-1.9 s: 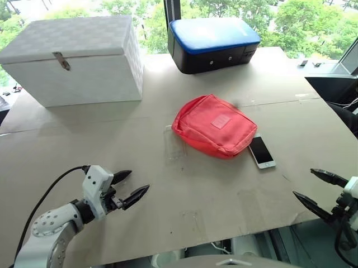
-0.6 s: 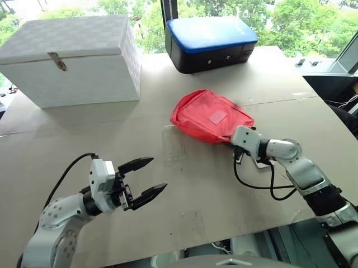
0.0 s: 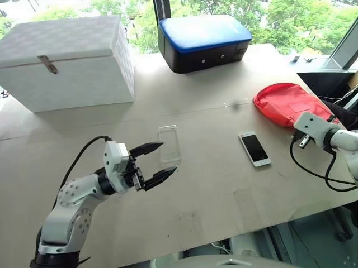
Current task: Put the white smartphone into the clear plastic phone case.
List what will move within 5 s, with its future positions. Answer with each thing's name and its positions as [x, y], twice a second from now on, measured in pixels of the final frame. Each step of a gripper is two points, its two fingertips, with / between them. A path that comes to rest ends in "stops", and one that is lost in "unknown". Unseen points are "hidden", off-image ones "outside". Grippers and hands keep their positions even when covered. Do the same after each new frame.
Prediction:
red fabric pouch: [294, 108] [293, 115] [299, 114] [300, 118] [299, 118] [303, 119] [301, 119] [297, 117] stops
clear plastic phone case: [169, 144] [171, 143] [175, 143] [175, 141] [183, 138] [186, 137] [180, 136] [187, 147] [192, 151] [194, 153] [194, 154]
white smartphone: [255, 149] [257, 149] [260, 151] stops
left gripper: [163, 143]/[177, 167] [158, 141]/[172, 162] [169, 145]/[171, 164] [183, 149]/[185, 153] [193, 138]/[202, 146] [182, 131]/[183, 144] [179, 139]/[179, 143] [190, 153]/[191, 155] [194, 157]/[195, 159] [196, 153]/[200, 167] [175, 157]/[179, 177]
right gripper: [290, 123]/[287, 127] [296, 122]/[280, 140] [269, 136]/[256, 166] [263, 147]/[250, 178] [257, 149]/[245, 179] [256, 155]/[244, 186] [260, 162]/[247, 193] [275, 152]/[261, 179] [292, 135]/[287, 165] [295, 133]/[286, 161] [273, 147]/[259, 156]

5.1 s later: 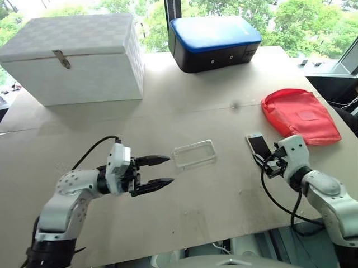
white smartphone: [261, 151] [258, 150] [246, 145] [211, 144] [210, 150] [209, 149] [209, 148] [209, 149] [208, 148] [206, 145] [205, 145]
left gripper: [170, 159]/[174, 179] [164, 146]/[170, 167] [165, 138]/[175, 155] [147, 145]/[158, 158] [139, 162]/[150, 176] [140, 165]/[151, 180] [136, 168]/[147, 185] [137, 168]/[148, 185] [143, 164]/[153, 180] stops
right gripper: [267, 151]/[252, 155] [262, 147]/[249, 154] [252, 143]/[239, 152] [213, 135]/[210, 154] [209, 139]/[213, 159] [206, 138]/[212, 157] [205, 135]/[212, 155] [203, 132]/[208, 152] [207, 162]/[208, 165] [207, 157]/[208, 159] [192, 145]/[194, 148]

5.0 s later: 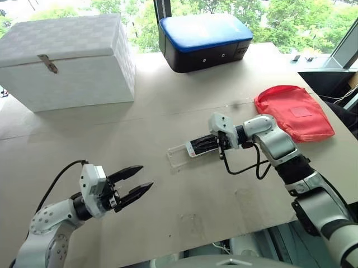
clear plastic phone case: [188, 153] [188, 153] [188, 153] [188, 153] [190, 150] [190, 147] [190, 146] [188, 144] [188, 144] [184, 146] [180, 150]
white smartphone: [205, 145] [205, 145] [206, 145] [206, 145] [194, 150] [191, 149] [191, 148] [190, 144] [189, 143] [185, 145] [180, 149]
left gripper: [143, 166]/[154, 183] [145, 164]/[155, 180] [156, 163]/[162, 173] [168, 164]/[169, 165] [170, 158]/[171, 160] [172, 157]/[173, 159] [171, 156]/[172, 157] [171, 155]/[171, 157] [173, 156]/[174, 157] [172, 145]/[173, 147] [165, 141]/[166, 143]
right gripper: [192, 145]/[194, 148] [192, 151]/[194, 154] [210, 140]/[210, 143] [231, 127]/[232, 129] [215, 143]/[215, 145] [220, 139]/[220, 141] [207, 152]/[208, 154] [205, 146]/[205, 148] [215, 133]/[216, 135] [210, 142]/[210, 144] [214, 150]/[214, 152]

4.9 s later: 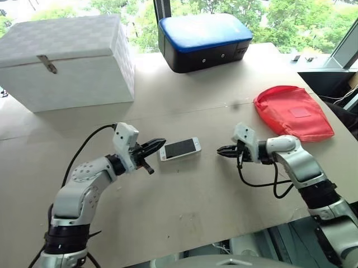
left gripper: [165, 139]/[166, 141] [166, 150]/[167, 151] [169, 152]/[170, 155] [155, 143]/[156, 144] [161, 141]/[162, 142] [167, 148]/[168, 149] [153, 152]/[154, 153] [152, 155]/[153, 156] [155, 157]/[156, 158] [161, 141]/[162, 143] [169, 144]/[170, 146]
right gripper: [217, 150]/[217, 152] [202, 148]/[203, 150] [204, 155]/[204, 158] [202, 149]/[203, 152] [201, 140]/[201, 142] [201, 142]/[201, 145] [200, 144]/[200, 146] [198, 145]/[198, 147] [196, 146]/[197, 148] [210, 133]/[210, 135] [198, 135]/[199, 137]

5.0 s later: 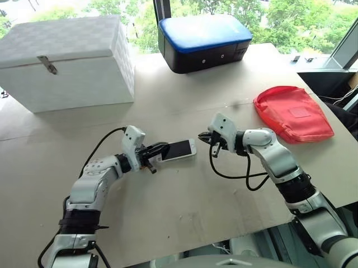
red fabric pouch: [294, 114] [294, 114] [294, 114] [294, 114] [294, 114] [294, 114] [294, 114] [292, 115] [289, 118] stops
left gripper: [169, 144]/[170, 146] [157, 152]/[158, 153] [155, 155]/[156, 156] [156, 155]/[157, 156] [154, 150]/[155, 152] [151, 143]/[152, 145] [160, 143]/[161, 145] [170, 148]/[170, 150] [170, 151]/[171, 153] [171, 153]/[171, 155] [172, 155]/[172, 157]
right gripper: [198, 135]/[199, 137] [196, 142]/[197, 144] [197, 143]/[197, 145] [201, 138]/[201, 140] [198, 138]/[199, 140] [201, 134]/[201, 136] [194, 135]/[194, 137] [185, 140]/[186, 143] [188, 146]/[188, 148] [191, 152]/[192, 154] [191, 155]/[192, 157]

